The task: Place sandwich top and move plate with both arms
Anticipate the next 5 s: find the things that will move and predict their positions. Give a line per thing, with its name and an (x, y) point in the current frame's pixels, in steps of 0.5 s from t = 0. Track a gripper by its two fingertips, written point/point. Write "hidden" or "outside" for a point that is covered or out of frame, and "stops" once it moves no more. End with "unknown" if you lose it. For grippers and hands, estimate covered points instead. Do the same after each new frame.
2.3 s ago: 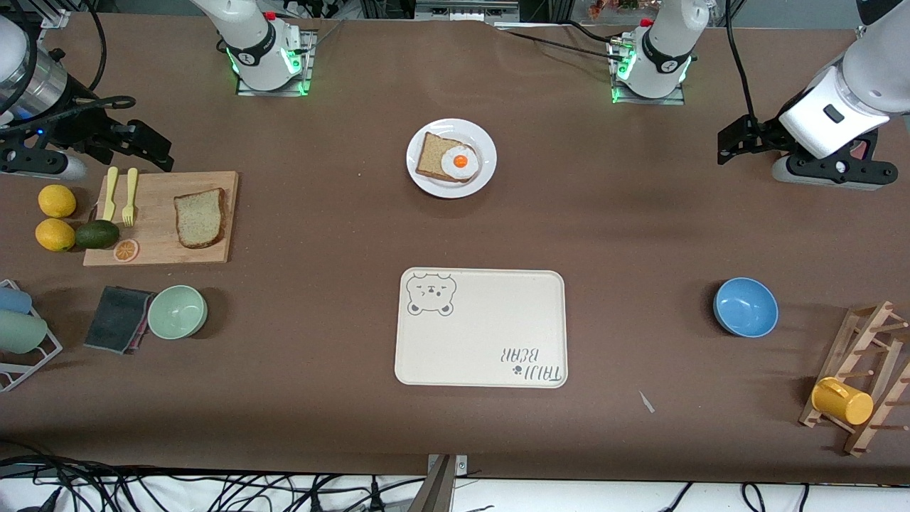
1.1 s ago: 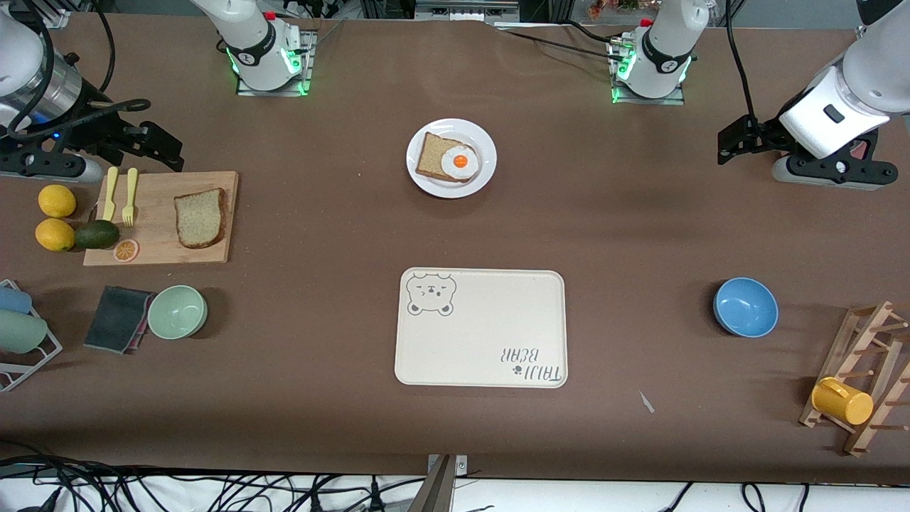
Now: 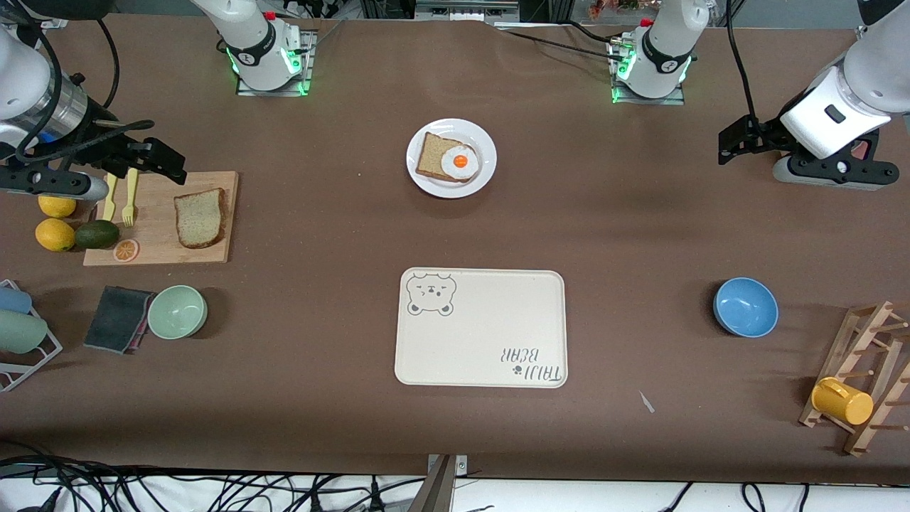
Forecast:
robot's right gripper: (128, 174)/(182, 179) (141, 178)/(195, 182) (146, 181)/(199, 184) (153, 193)/(206, 196) (180, 212)/(228, 215) (191, 212)/(235, 217) (189, 218)/(233, 222) (192, 222)/(233, 227) (193, 222)/(233, 225) (203, 222)/(237, 225) (211, 223)/(233, 225)

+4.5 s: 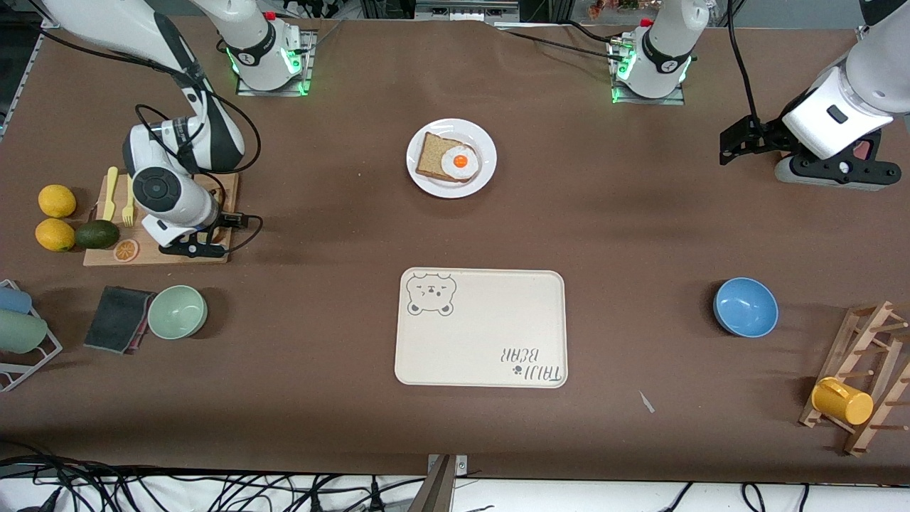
top bread slice: (200, 218) (200, 218) (200, 218) (201, 217) (206, 213) (248, 204) (345, 174) (401, 155) (421, 148) (441, 142) (449, 149)
robot's right gripper: (203, 222)/(237, 225) (211, 223)/(233, 225) (212, 224)/(227, 225) (214, 224)/(216, 224) (214, 220)/(215, 220) (256, 218)/(257, 218) (358, 164)/(359, 164) (440, 122)/(442, 122) (453, 122)/(454, 122) (460, 124)/(461, 124) (457, 133)/(462, 131)

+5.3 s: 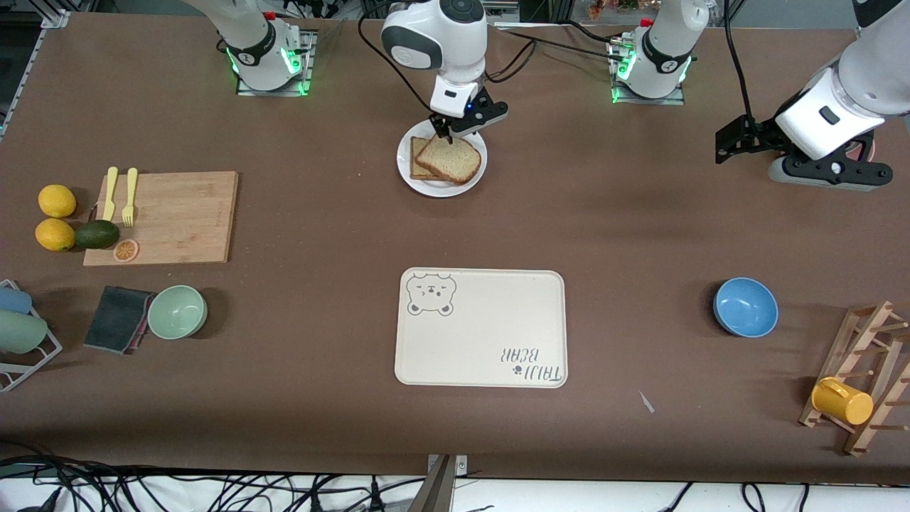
robot's left gripper: (719, 157)/(774, 164) (718, 157)/(774, 164) (716, 157)/(772, 164) (707, 157)/(761, 165) (697, 154)/(751, 164) (659, 153)/(711, 166) (599, 144)/(642, 162) (550, 170)/(586, 188) (494, 168)/(524, 190) (444, 166)/(472, 185) (434, 157)/(457, 175)
robot's right gripper: (450, 139)/(471, 131) (416, 136)/(454, 127) (298, 146)/(347, 144) (201, 169)/(249, 177) (130, 189)/(180, 196) (125, 191)/(176, 198) (142, 181)/(193, 188) (148, 176)/(200, 182) (140, 176)/(192, 182) (145, 184)/(196, 191) (147, 184)/(198, 191)

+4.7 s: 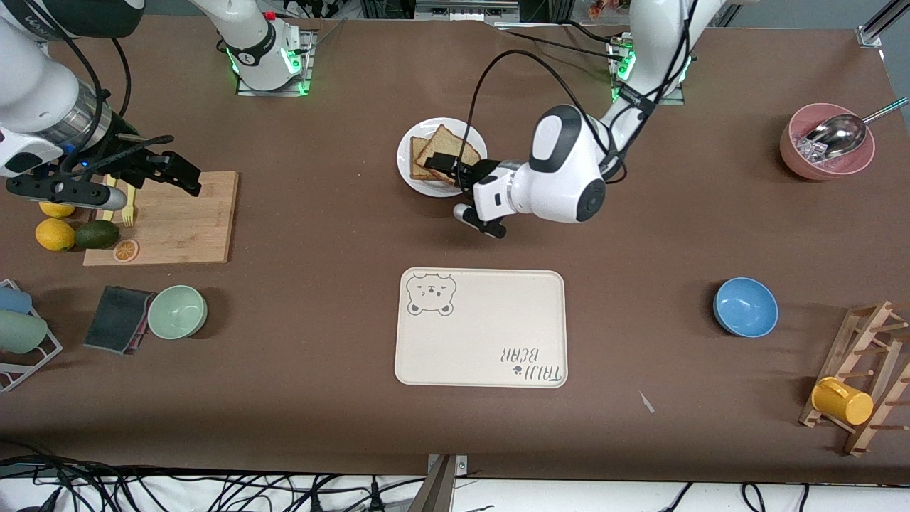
robot's left gripper: (428, 162)/(455, 179) (451, 157)/(470, 175) (479, 146)/(492, 163) (486, 135)/(494, 150) (486, 140)/(495, 154) (485, 143)/(494, 157) (476, 144)/(485, 157) (473, 142)/(482, 154) (475, 134)/(483, 146) (473, 142)/(480, 151) (476, 150)/(479, 153)
robot's right gripper: (144, 184)/(196, 191) (149, 185)/(200, 191) (153, 184)/(205, 190) (177, 182)/(229, 185) (141, 186)/(192, 194) (127, 184)/(180, 192) (114, 196)/(167, 207) (116, 197)/(166, 209) (112, 185)/(163, 197) stops

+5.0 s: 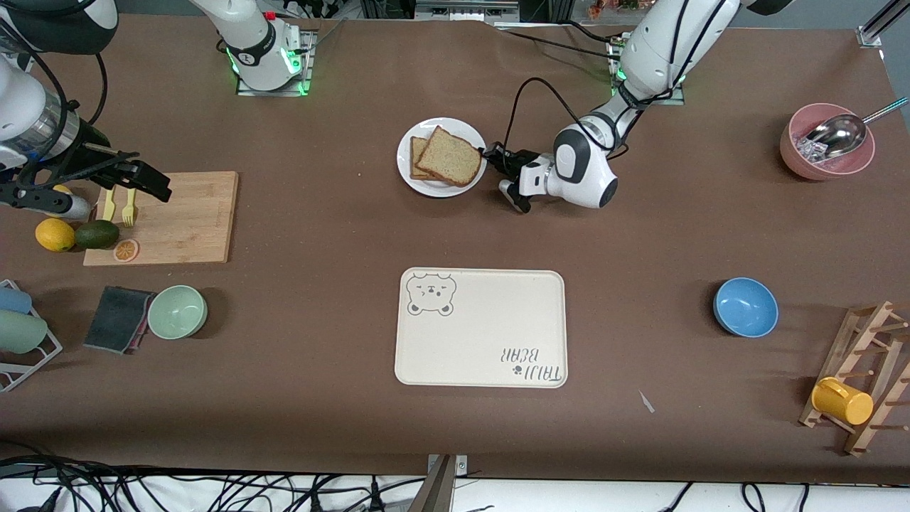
top bread slice: (449, 156) (451, 158) (449, 172) (453, 220) (461, 262) (468, 291) (474, 307) (478, 314) stops
white plate: (442, 158) (443, 161) (441, 174) (442, 222) (450, 265) (457, 293) (463, 308) (468, 316) stops
bottom bread slice: (437, 159) (438, 161) (435, 175) (435, 224) (443, 268) (450, 297) (455, 313) (460, 320) stops
robot's left gripper: (477, 151)/(479, 154) (480, 157)/(480, 158) (478, 167)/(478, 168) (475, 209)/(475, 209) (488, 245)/(489, 246) (495, 275)/(496, 275) (502, 289)/(503, 289) (504, 294)/(505, 294) (507, 300)/(508, 301) (503, 299)/(504, 299) (504, 302)/(510, 304)
robot's right gripper: (116, 185)/(166, 196) (120, 185)/(170, 195) (120, 180)/(171, 190) (121, 176)/(172, 184) (125, 177)/(176, 184) (130, 187)/(181, 194) (113, 185)/(164, 193) (99, 182)/(150, 190) (95, 178)/(146, 186) (96, 185)/(147, 193) (102, 186)/(152, 192)

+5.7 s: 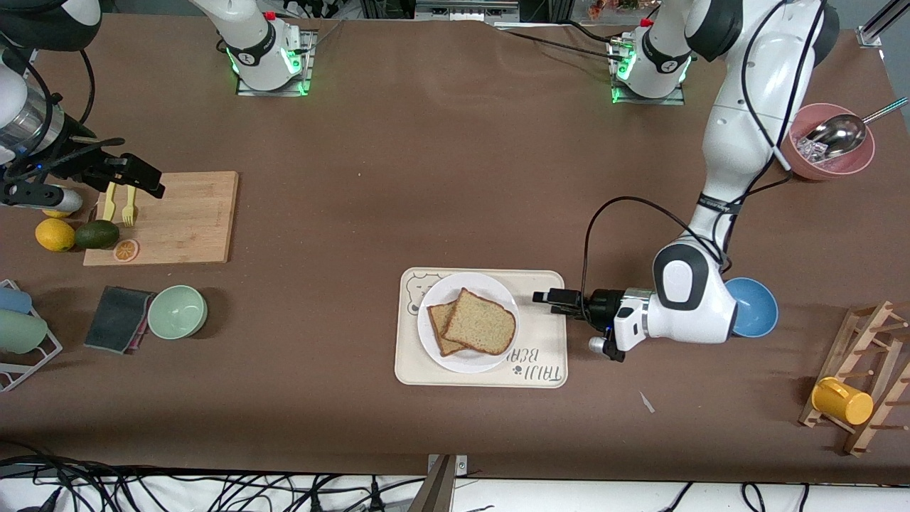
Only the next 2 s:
robot's left gripper: (534, 296)/(551, 307) (569, 293)/(595, 312) (609, 291)/(644, 315) (645, 278)/(692, 294) (732, 219)/(793, 225)

